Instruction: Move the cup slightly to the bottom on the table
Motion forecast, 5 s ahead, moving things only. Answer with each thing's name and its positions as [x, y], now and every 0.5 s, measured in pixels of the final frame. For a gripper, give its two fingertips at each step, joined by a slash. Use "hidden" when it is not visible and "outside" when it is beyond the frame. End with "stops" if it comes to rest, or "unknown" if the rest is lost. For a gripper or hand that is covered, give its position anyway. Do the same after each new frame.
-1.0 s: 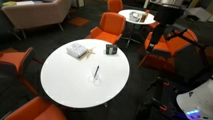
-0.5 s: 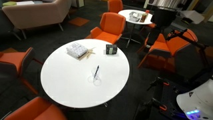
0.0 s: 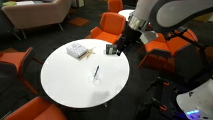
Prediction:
clear plastic cup: [97, 76] [97, 76] [97, 76] [97, 76] [97, 76] [98, 76] [103, 73] [114, 68] [119, 66] [119, 67] [118, 67]
dark pen: [97, 72] [97, 72] [97, 72] [97, 72] [97, 72] [97, 72] [102, 70] [112, 67] [118, 65] stops
gripper: [126, 51]/[119, 55] [116, 61]/[107, 64] [107, 65]/[98, 68] [105, 70]/[95, 71] [104, 72]/[96, 74] [104, 74]/[100, 75] [105, 72]/[105, 72] [116, 68]/[116, 68] [122, 65]/[122, 65] [124, 65]/[121, 65] [126, 57]/[118, 58]

